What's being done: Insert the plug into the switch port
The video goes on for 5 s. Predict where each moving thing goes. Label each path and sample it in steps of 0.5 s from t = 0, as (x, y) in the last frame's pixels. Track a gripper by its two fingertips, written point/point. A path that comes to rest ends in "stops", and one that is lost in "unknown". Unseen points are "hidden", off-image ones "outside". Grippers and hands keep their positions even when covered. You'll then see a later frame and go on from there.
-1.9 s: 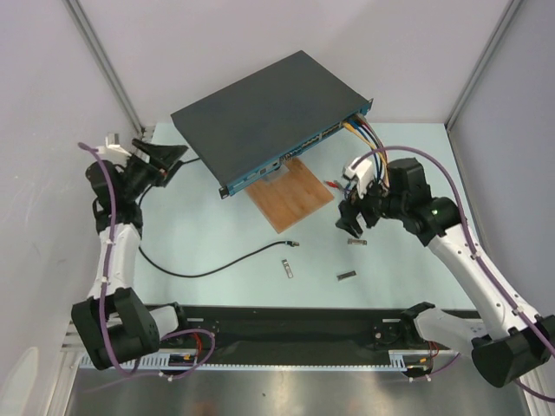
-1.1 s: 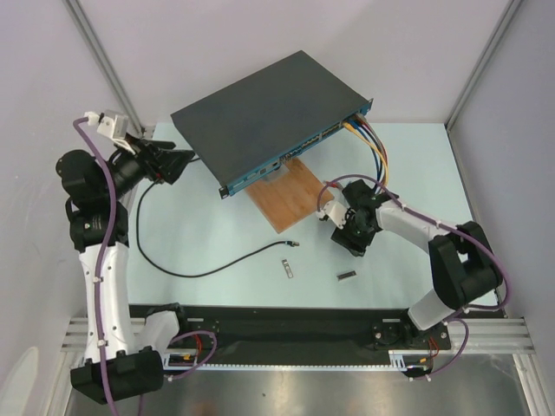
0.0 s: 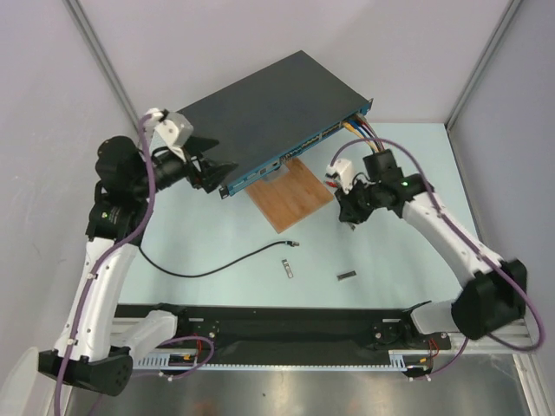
silver transceiver plug: (349, 223) (339, 180) (328, 173) (323, 178) (313, 202) (302, 246) (299, 257) hidden hidden hidden (310, 202)
robot's left gripper: (219, 140)/(237, 161) (281, 175)/(295, 205) (319, 180)/(332, 202) (321, 179)/(321, 179) (308, 198)/(308, 198) (297, 253)/(297, 253) (296, 264)/(296, 264) (297, 264)/(297, 264) (298, 258)/(299, 263) (262, 154)/(269, 165) (176, 153)/(188, 142)
robot's right gripper: (341, 219)/(343, 216) (338, 171)/(341, 170) (326, 165)/(328, 166) (324, 166)/(326, 167) (328, 167)/(345, 159) (329, 233)/(334, 198) (317, 266)/(311, 243) (311, 262)/(307, 249) (308, 254)/(308, 254) (315, 244)/(315, 244) (319, 214)/(319, 214)

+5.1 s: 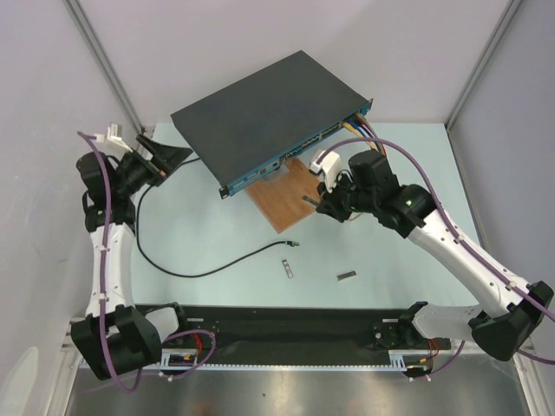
silver transceiver plug: (310, 202) (307, 188) (304, 174) (301, 163) (301, 163) (299, 163) stops
robot's left gripper: (179, 162)/(190, 149) (198, 164)/(203, 151) (210, 158)/(212, 149) stops
robot's right gripper: (319, 207)/(319, 206) (312, 183)/(312, 183) (308, 171)/(308, 171) (307, 168)/(307, 167) (306, 168)/(307, 168) (304, 168)/(304, 168) stops

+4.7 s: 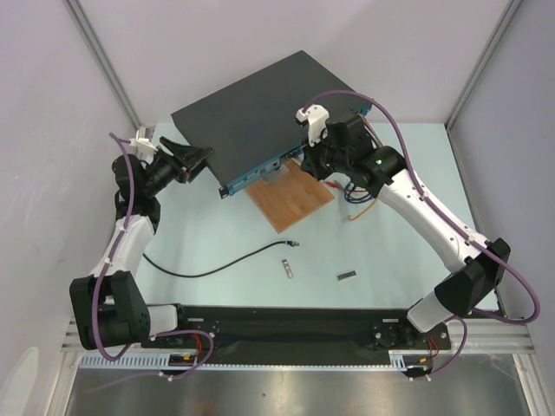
silver transceiver plug: (298, 162) (295, 160) (292, 158) (290, 158) stops
robot's left gripper: (210, 158)/(212, 149) (210, 158)/(212, 148) (210, 158)/(212, 148) (210, 158)/(212, 148) (210, 158)/(212, 148) (210, 158)/(212, 148) (210, 158)/(212, 148) (210, 158)/(212, 148) (208, 159)/(211, 148) (164, 164)/(169, 149) (149, 157)/(164, 152)
robot's right gripper: (305, 165)/(305, 165) (301, 165)/(302, 165) (298, 162)/(298, 162) (290, 162)/(296, 157) (300, 167)/(306, 161) (297, 166)/(299, 164) (295, 159)/(297, 158) (294, 158)/(294, 157) (302, 170)/(318, 157) (338, 245)/(349, 219) (349, 281)/(350, 258)

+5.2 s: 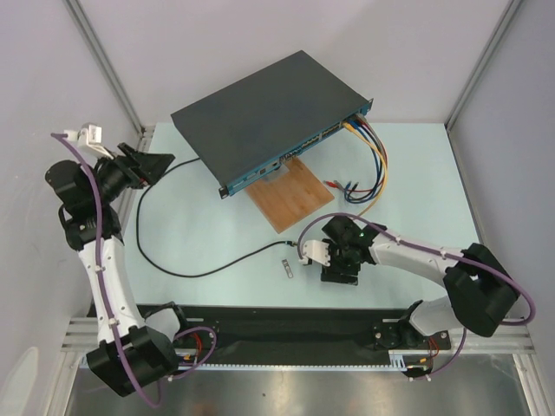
dark metal transceiver plug: hidden (346, 262) (341, 200) (321, 170) (311, 172) (304, 177) (299, 211) (297, 247) (297, 255) stops
robot's left gripper: (156, 157)/(172, 155) (166, 148)/(186, 153) (240, 154)/(258, 178) (300, 179)/(316, 204) (307, 168)/(321, 183) (306, 177)/(306, 177) (298, 229)/(298, 229) (294, 257)/(294, 257) (294, 263)/(294, 263) stops
robot's right gripper: (344, 281)/(344, 260) (339, 269)/(339, 269) (339, 179)/(339, 179) (324, 155)/(324, 155) (313, 161)/(314, 161) (315, 165)/(330, 161) (331, 224)/(337, 194) (312, 265)/(306, 243) (305, 264)/(300, 249) (302, 261)/(298, 251) (300, 253)/(299, 251)

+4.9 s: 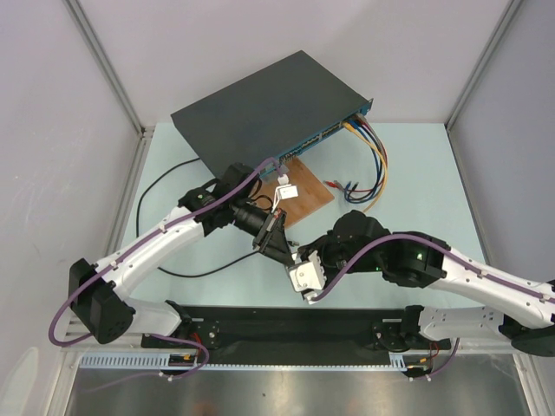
dark metal transceiver plug: (297, 257) hidden (317, 192) (314, 177) (309, 163) (303, 163) (308, 160) (305, 160) (303, 158) (301, 157) (298, 154)
robot's left gripper: (294, 264)/(294, 264) (284, 197)/(289, 207) (182, 132)/(196, 127) (188, 164)/(195, 150) (206, 163)/(211, 151) stops
robot's right gripper: (300, 255)/(298, 250) (311, 244)/(310, 241) (324, 198)/(325, 195) (324, 178)/(326, 177) (313, 169)/(315, 168) (309, 169)/(311, 167) (312, 167)/(314, 165) (310, 166)/(312, 164) (307, 165)/(309, 164) (305, 162)/(308, 161) (302, 160)/(305, 158)

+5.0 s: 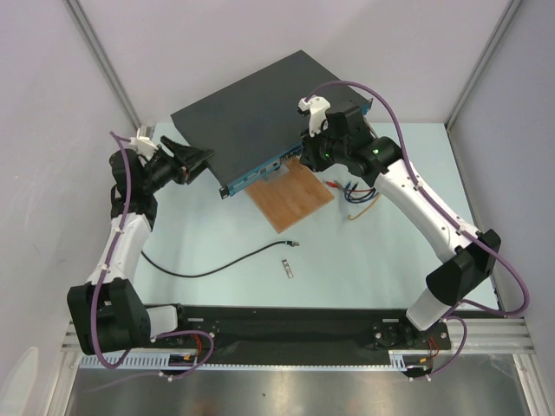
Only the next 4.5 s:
robot's left gripper: (210, 161)/(212, 151) (210, 161)/(212, 151) (210, 161)/(213, 151) (210, 161)/(213, 151) (210, 161)/(213, 151) (210, 161)/(213, 151) (210, 161)/(213, 151) (210, 160)/(213, 151) (209, 161)/(212, 150) (176, 153)/(181, 139)
robot's right gripper: (302, 160)/(304, 158) (299, 157)/(302, 155) (297, 157)/(305, 151) (306, 159)/(314, 152) (304, 162)/(308, 159) (299, 157)/(303, 155) (299, 156)/(300, 155) (297, 156)/(300, 155) (307, 185)/(322, 169) (309, 251)/(318, 230)

